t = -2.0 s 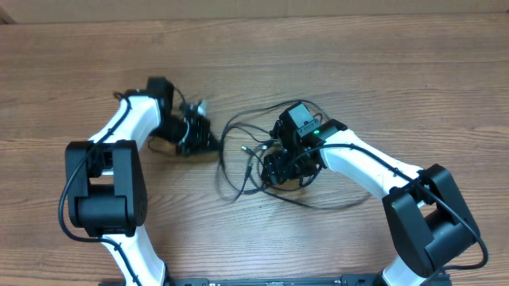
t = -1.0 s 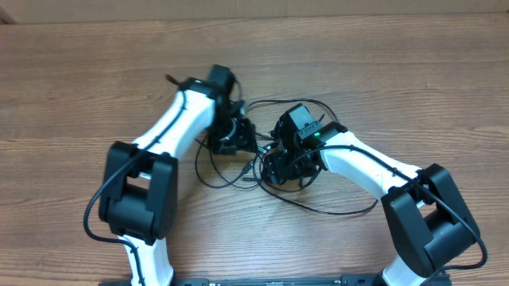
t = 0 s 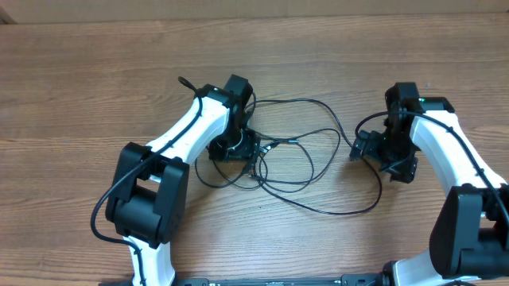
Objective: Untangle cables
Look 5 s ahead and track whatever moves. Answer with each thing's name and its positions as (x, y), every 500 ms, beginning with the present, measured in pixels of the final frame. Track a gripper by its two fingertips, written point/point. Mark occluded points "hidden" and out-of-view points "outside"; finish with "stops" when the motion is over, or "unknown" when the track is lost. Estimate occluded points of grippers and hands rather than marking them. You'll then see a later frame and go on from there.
long thick black cable: (299, 154) (294, 147) (288, 139) (286, 134) (283, 130) stops
robot's left gripper: (229, 161)/(255, 162) (232, 160)/(260, 163) (231, 159)/(262, 162) (231, 156)/(264, 159) (232, 153)/(266, 154) (233, 153)/(258, 153) (253, 146)/(261, 147) (256, 150)/(257, 150) (290, 161)/(296, 162) (309, 154)/(322, 159) (316, 152)/(332, 158)
robot's right gripper: (354, 161)/(389, 177) (345, 185)/(376, 207) (306, 152)/(329, 172) (300, 142)/(320, 162) (312, 117)/(342, 133) (349, 134)/(386, 148) (364, 128)/(400, 144) stops

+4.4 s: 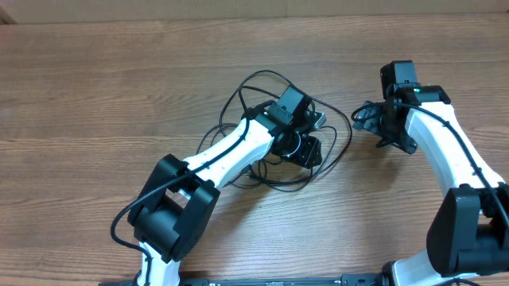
short black cable: (225, 159) (225, 159) (225, 159) (233, 156) (242, 151) (237, 142) (233, 133) (222, 144) (214, 163) (210, 162) (204, 159)
robot's left gripper: (307, 156)/(320, 160) (314, 151)/(330, 156) (314, 157)/(324, 160) (318, 155)/(319, 155) (316, 102)/(317, 103) (290, 50)/(291, 50) (230, 32)/(231, 32) (225, 106)/(226, 106) (203, 154)/(203, 154) (194, 171)/(196, 172) (124, 177)/(163, 169)

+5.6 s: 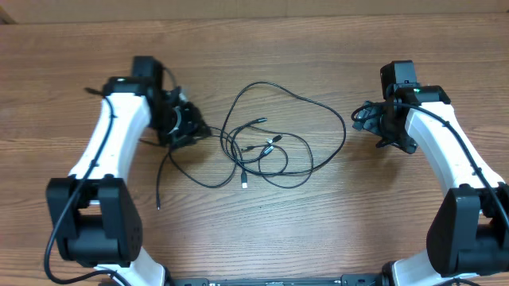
short black cable: (203, 159) (203, 159) (203, 159) (203, 159) (203, 159) (203, 159) (203, 159) (203, 159) (203, 159) (213, 147) (226, 131)
robot's left gripper: (197, 141)/(211, 133) (227, 144)/(243, 137) (225, 143)/(238, 133) (224, 145)/(234, 134) (225, 146)/(234, 136) (226, 142)/(234, 132) (224, 143)/(233, 133) (228, 140)/(234, 131) (228, 141)/(231, 138) (232, 134)/(232, 133) (250, 111)/(250, 110)

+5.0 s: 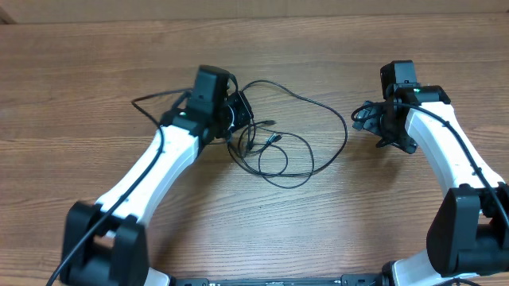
short black cable: (226, 131) (226, 126) (211, 148) hidden (122, 68) hidden (126, 90) (115, 114) (103, 133) (81, 149) (81, 149)
robot's left gripper: (250, 111)/(250, 110) (250, 114)/(251, 114) (231, 132)/(231, 132) (207, 119)/(207, 119) (146, 77)/(147, 77) (113, 76)/(113, 76) (117, 77)/(117, 77) (108, 90)/(108, 90) (78, 128)/(78, 128) (32, 163)/(43, 154) (57, 142)/(76, 123)

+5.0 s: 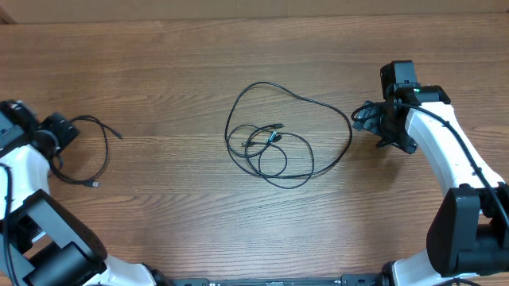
robot's left gripper: (57, 142)/(76, 123) (145, 128)/(165, 117) (199, 139)/(219, 135) (204, 140)/(222, 136) (202, 142)/(221, 139) (213, 150)/(233, 149) (226, 153)/(246, 153) (230, 154)/(251, 155) (250, 164)/(272, 167) (261, 168)/(289, 175) (272, 171)/(273, 171)

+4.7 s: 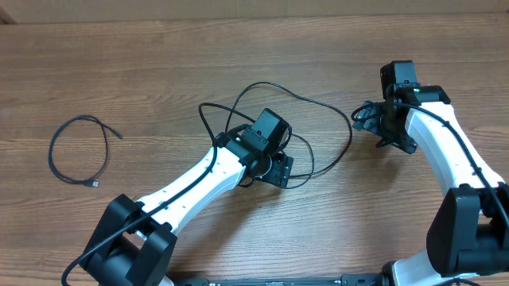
robot's left gripper: (260, 167)/(287, 173) (273, 171)/(273, 171) (275, 168)/(275, 168) (277, 164)/(278, 165) (274, 174)/(274, 174) (272, 172)/(276, 173) (265, 169)/(273, 169) (256, 162)/(261, 162) (249, 151)/(257, 151) (242, 155)/(256, 154) (243, 161)/(255, 160)

